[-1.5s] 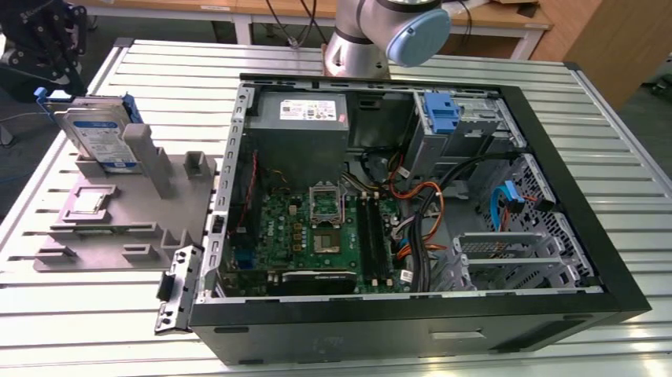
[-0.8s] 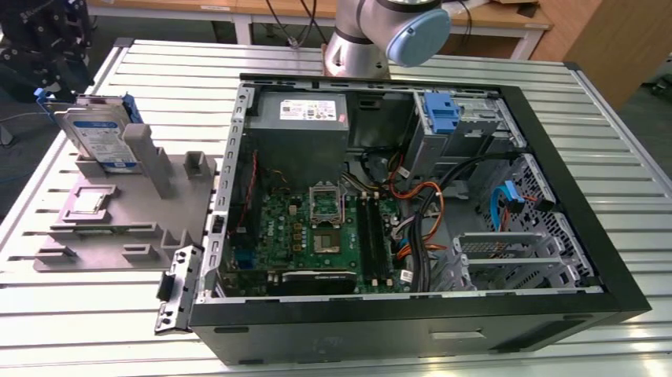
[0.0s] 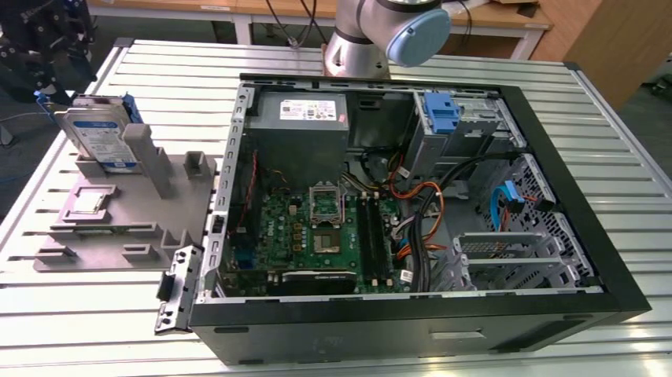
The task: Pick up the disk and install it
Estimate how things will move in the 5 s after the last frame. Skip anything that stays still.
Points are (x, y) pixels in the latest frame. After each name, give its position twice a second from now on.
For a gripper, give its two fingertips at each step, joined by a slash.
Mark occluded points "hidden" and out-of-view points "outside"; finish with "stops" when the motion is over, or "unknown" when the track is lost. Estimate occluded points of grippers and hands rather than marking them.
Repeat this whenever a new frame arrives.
gripper: (89, 81)/(65, 104) (88, 82)/(67, 105) (87, 83)/(68, 107) (88, 86)/(72, 110) (91, 91)/(77, 114) (92, 92)/(79, 116) (95, 93)/(79, 117) (96, 94)/(79, 118) (98, 97)/(81, 121) stops

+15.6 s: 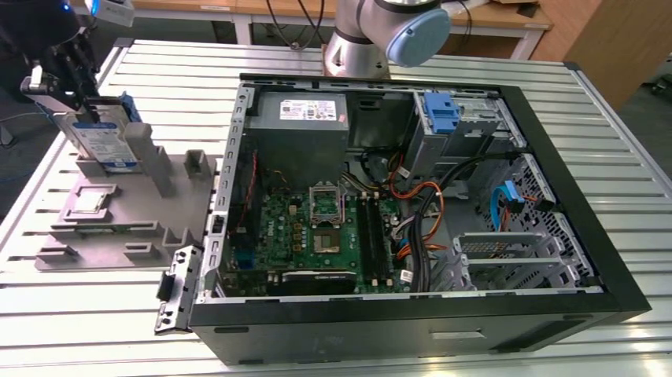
hard drive in blue caddy: (100, 132) (99, 132) (97, 128) (96, 125) (94, 123) (94, 123) (94, 123) (93, 120) (91, 116) (88, 110) (85, 104)
gripper: (97, 110)/(91, 122) (96, 109)/(90, 121) (95, 105)/(88, 118) (92, 100)/(85, 113) (91, 99)/(84, 111) (91, 98)/(84, 111) (91, 98)/(84, 111) (89, 96)/(83, 108) (86, 90)/(79, 102) (82, 83)/(75, 95) (77, 75)/(69, 87)

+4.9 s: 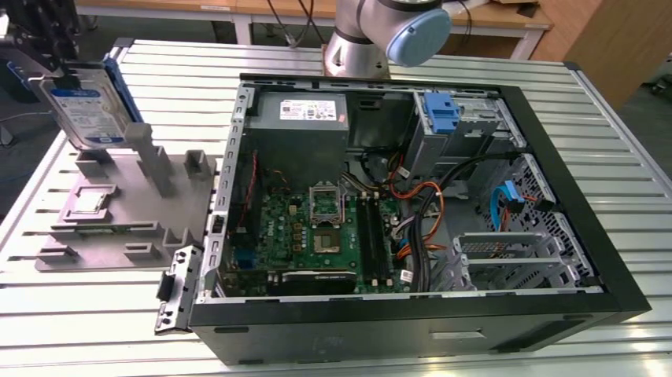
hard drive in blue caddy: (85, 105) (83, 99) (81, 96) (80, 94) (76, 86) (74, 80) (73, 77) (70, 73) (67, 68) (65, 64) (62, 59)
gripper: (78, 76)/(70, 89) (73, 68)/(65, 81) (73, 68)/(65, 80) (70, 64)/(62, 76) (64, 54)/(56, 66) (59, 45)/(50, 58) (58, 44)/(49, 56) (58, 44)/(49, 56) (58, 43)/(49, 55) (54, 36)/(44, 48) (47, 25)/(37, 37)

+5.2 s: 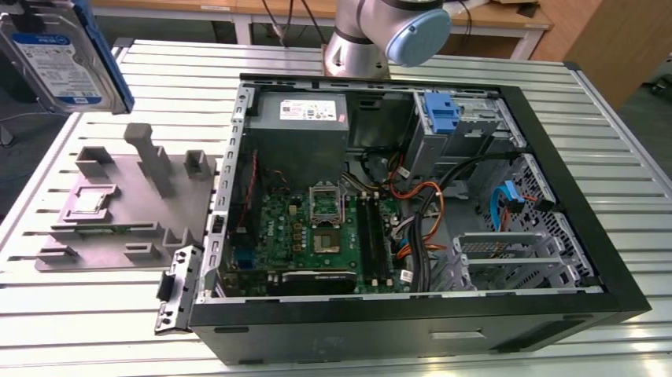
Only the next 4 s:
hard drive in blue caddy: (61, 58) (58, 52) (56, 47) (53, 41) (51, 36) (50, 35) (50, 34) (49, 31) (47, 28)
gripper: (45, 21)/(35, 33) (38, 10)/(27, 22) outside/(21, 11) outside/(16, 3) outside/(14, 0) outside outside outside outside

